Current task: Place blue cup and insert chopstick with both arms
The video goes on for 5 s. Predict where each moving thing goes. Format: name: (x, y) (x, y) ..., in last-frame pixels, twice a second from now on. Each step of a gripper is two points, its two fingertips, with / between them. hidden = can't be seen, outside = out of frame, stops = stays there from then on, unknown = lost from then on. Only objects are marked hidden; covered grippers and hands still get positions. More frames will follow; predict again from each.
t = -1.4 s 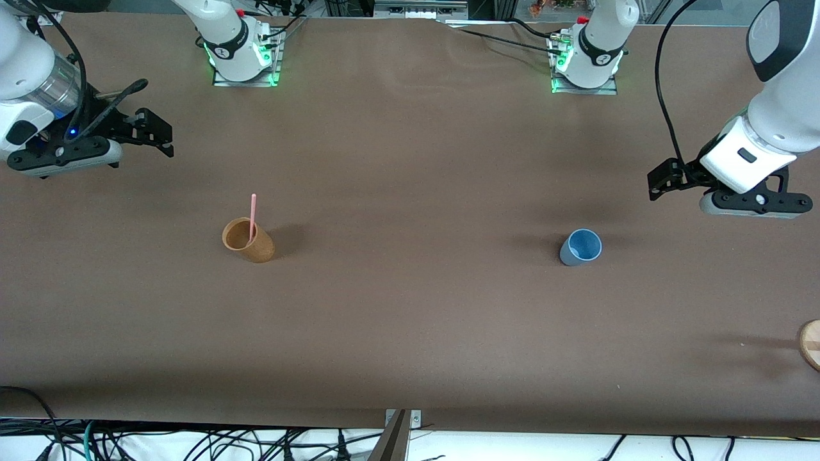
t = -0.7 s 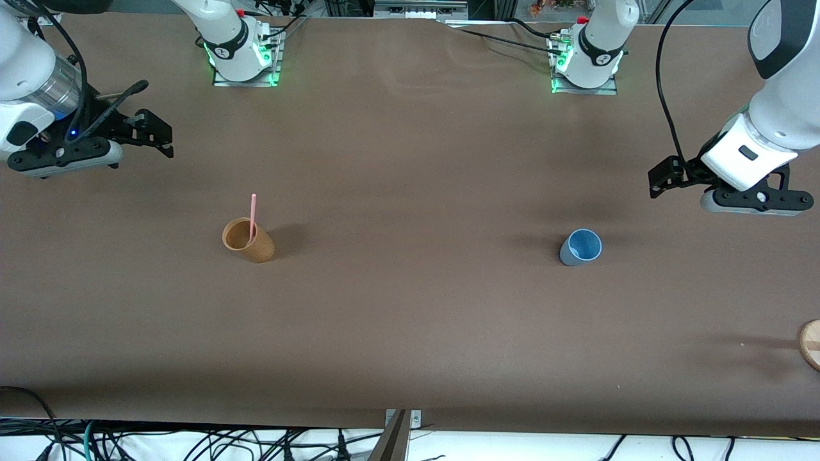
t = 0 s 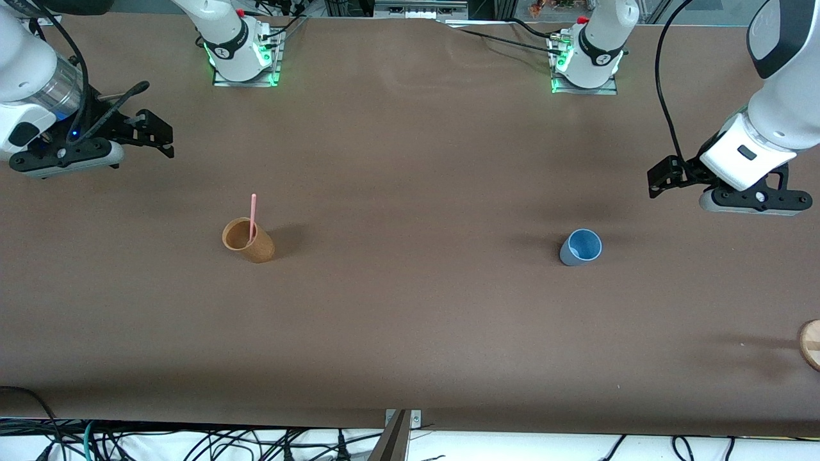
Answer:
robot's left gripper: (652, 193)/(703, 196) (651, 192)/(701, 196) (650, 192)/(700, 196) (649, 192)/(699, 196) (648, 192)/(698, 196) (648, 192)/(698, 196) (648, 192)/(698, 196) (648, 192)/(698, 196) (648, 193)/(698, 197) (641, 197)/(689, 201) (618, 232)/(661, 239)
robot's right gripper: (119, 164)/(169, 154) (120, 164)/(170, 155) (120, 164)/(170, 155) (121, 164)/(171, 155) (121, 164)/(171, 155) (121, 164)/(171, 155) (123, 164)/(172, 155) (128, 164)/(176, 155) (152, 177)/(197, 175) (214, 199)/(248, 206) (235, 203)/(264, 212)

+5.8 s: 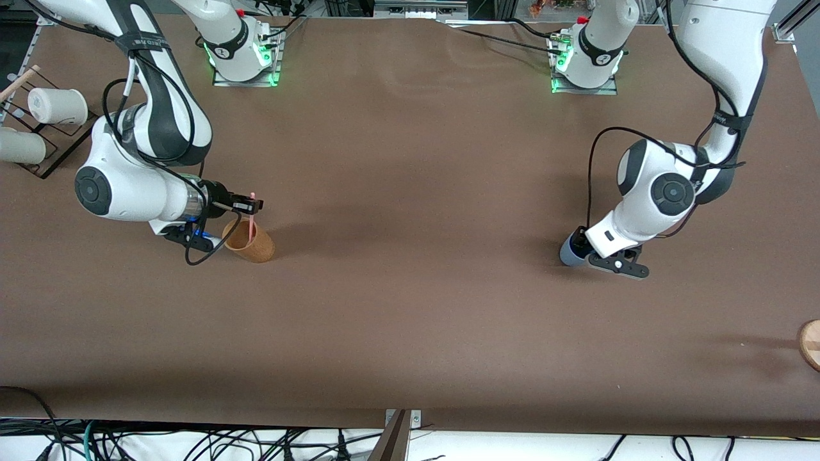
pink chopstick: (252, 222) (255, 222) (257, 219) (256, 202) (263, 176) (277, 172) (332, 161) (407, 158) (443, 162) (443, 169) (443, 175)
blue cup: (580, 247) (574, 249) (531, 241) (461, 212) (442, 201) stops
robot's left gripper: (578, 247)/(608, 255) (584, 255)/(588, 256) (547, 253)/(549, 253) (455, 205)/(457, 205) (442, 204)/(458, 206) (458, 179)/(499, 181) (563, 198)/(612, 202) (651, 191)/(702, 192) (640, 182)/(688, 186) stops
robot's right gripper: (250, 202)/(260, 205) (254, 203)/(259, 204) (251, 199)/(255, 200) (244, 180)/(248, 182) (248, 160)/(251, 162) (254, 157)/(257, 159) (323, 144)/(326, 146) (408, 136)/(411, 139) (444, 141)/(446, 143) (444, 150)/(447, 152) (435, 152)/(447, 164)

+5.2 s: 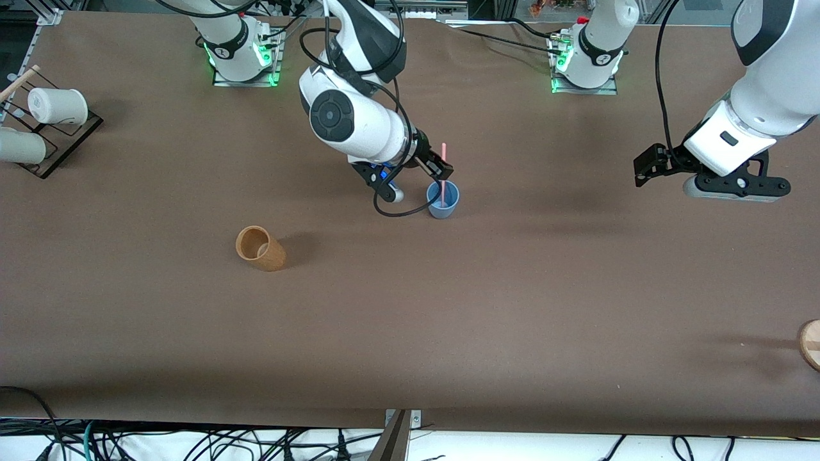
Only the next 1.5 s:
robot's right gripper: (428, 152)/(447, 170) (343, 166)/(378, 186) (194, 188)/(239, 190) (135, 195)/(183, 188)

